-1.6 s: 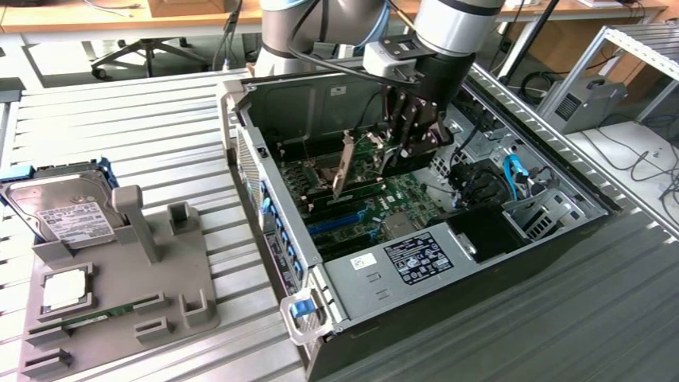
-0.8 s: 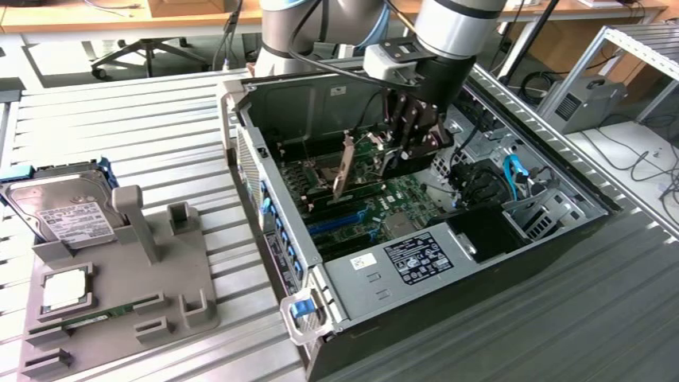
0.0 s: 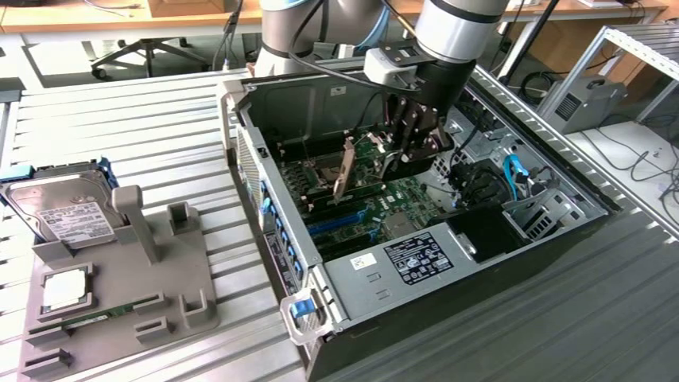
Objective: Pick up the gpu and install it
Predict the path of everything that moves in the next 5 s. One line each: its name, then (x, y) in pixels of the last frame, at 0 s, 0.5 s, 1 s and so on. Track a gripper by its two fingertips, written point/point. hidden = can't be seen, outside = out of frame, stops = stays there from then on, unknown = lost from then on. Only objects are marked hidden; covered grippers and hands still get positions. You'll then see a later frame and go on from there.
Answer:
graphics card with metal bracket: (384, 167) (384, 167) (384, 168) (384, 169) (381, 171) (378, 172) (376, 174) (374, 175) stops
gripper: (393, 160)/(399, 168) (393, 161)/(399, 169) (393, 161)/(399, 169) (391, 163)/(397, 171) (388, 165)/(394, 173) (387, 166)/(393, 174) (384, 168)/(389, 176) stops

